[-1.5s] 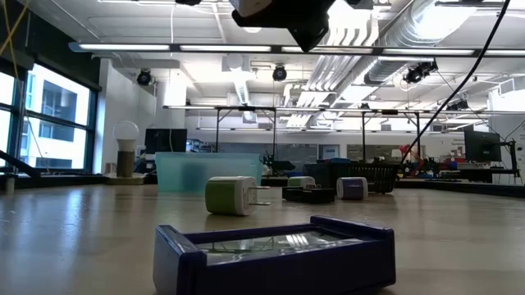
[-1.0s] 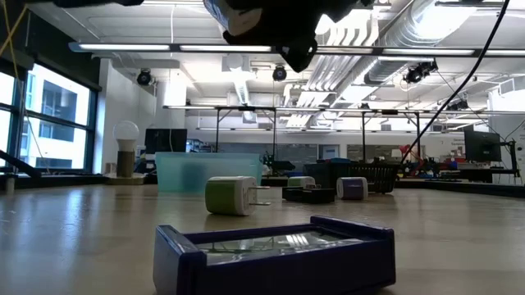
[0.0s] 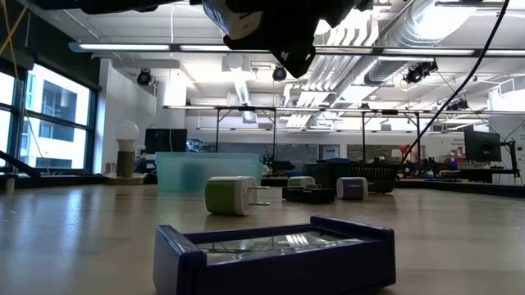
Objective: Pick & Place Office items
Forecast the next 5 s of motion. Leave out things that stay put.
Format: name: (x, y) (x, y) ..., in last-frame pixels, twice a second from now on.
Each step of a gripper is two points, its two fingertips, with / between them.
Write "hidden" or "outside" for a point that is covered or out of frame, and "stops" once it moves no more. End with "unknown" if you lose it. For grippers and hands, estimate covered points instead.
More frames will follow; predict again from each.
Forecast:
white charger plug: (244, 23) (244, 26) (243, 28) (224, 32) (189, 81) (177, 93) (202, 102) (223, 126) (226, 150) hidden hidden
robot's left gripper: outside outside/(202, 22) (268, 1)/(222, 36) (243, 12)/(219, 28) (219, 75)/(214, 72) (195, 104)/(193, 101) (225, 98)/(228, 94) (222, 139)/(229, 137) (228, 166)/(235, 164) (223, 182)/(230, 181) (220, 183)/(233, 182)
robot's right gripper: (233, 13)/(232, 39) (233, 15)/(231, 41) (234, 18)/(233, 43) (235, 9)/(232, 44) (279, 78)/(278, 111) (337, 109)/(327, 133) (362, 107)/(341, 131) (371, 104)/(346, 130) (378, 102)/(350, 128) stops

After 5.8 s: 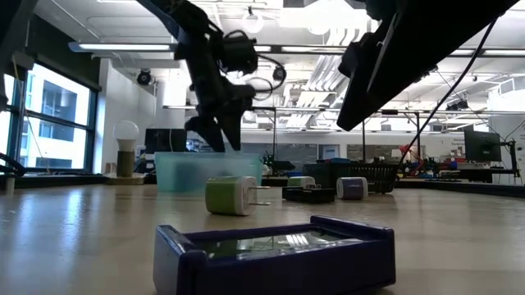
robot's left gripper: (223, 156)/(236, 151) (192, 121)/(201, 114) (109, 89)/(72, 70) (78, 120)/(13, 111) (127, 118)/(73, 110) (135, 123)/(95, 113) (130, 124)/(89, 112) (133, 125)/(93, 114) (126, 137)/(85, 130) stops
robot's right gripper: (375, 102)/(348, 127) (403, 124)/(368, 148) (447, 139)/(400, 174) (482, 204)/(461, 211) (389, 190)/(386, 182) (355, 163)/(347, 173) (341, 175)/(345, 183) (402, 202)/(409, 200) (399, 199)/(399, 190) (397, 182)/(388, 169) (365, 174)/(359, 163)

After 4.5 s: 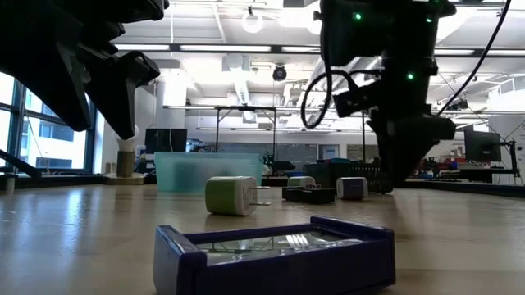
purple and white charger plug: (352, 188) (352, 188) (352, 188) (352, 188) (354, 189) (360, 189) (365, 174) (383, 100) (394, 56) hidden hidden
robot's left gripper: (127, 137)/(85, 130) (129, 137)/(88, 130) (129, 137)/(88, 130) (128, 137)/(88, 130) (128, 137)/(88, 131) (127, 138)/(87, 132) (127, 138)/(87, 132) (159, 128)/(140, 128) (201, 74)/(196, 70) outside outside
robot's right gripper: (397, 182)/(388, 169) (365, 174)/(359, 163) (363, 176)/(353, 166) (360, 180)/(347, 172) (360, 194)/(347, 186) (359, 200)/(346, 193) (363, 199)/(357, 196) (375, 161)/(370, 158) outside outside outside

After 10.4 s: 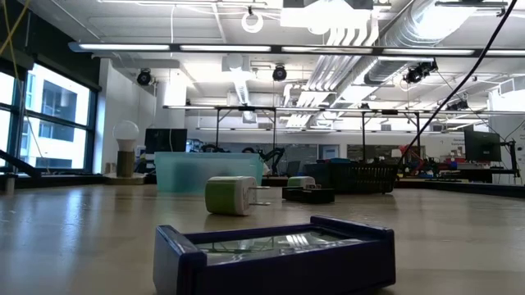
purple and white charger plug: hidden hidden hidden (194, 75) (196, 111) (209, 127) (214, 140) (215, 145) (217, 149) (220, 152) (219, 153)
robot's left gripper: outside outside outside (186, 82)/(185, 83) (191, 108)/(184, 113) (209, 122)/(198, 126) (216, 138)/(204, 140) (219, 143)/(207, 145) (220, 138)/(208, 140) (221, 143)/(211, 145) (219, 144)/(209, 147)

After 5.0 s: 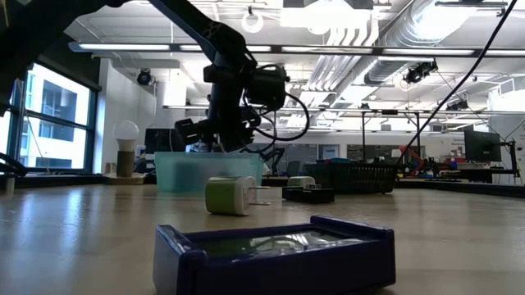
robot's left gripper: (219, 144)/(209, 147) (222, 151)/(213, 153) (227, 151)/(218, 153) (216, 153)/(206, 155) (214, 157)/(204, 159) (214, 162)/(205, 165) (216, 166)/(205, 169) (214, 167)/(203, 170) (214, 168)/(202, 171) (214, 168)/(202, 172) (215, 173)/(204, 177)

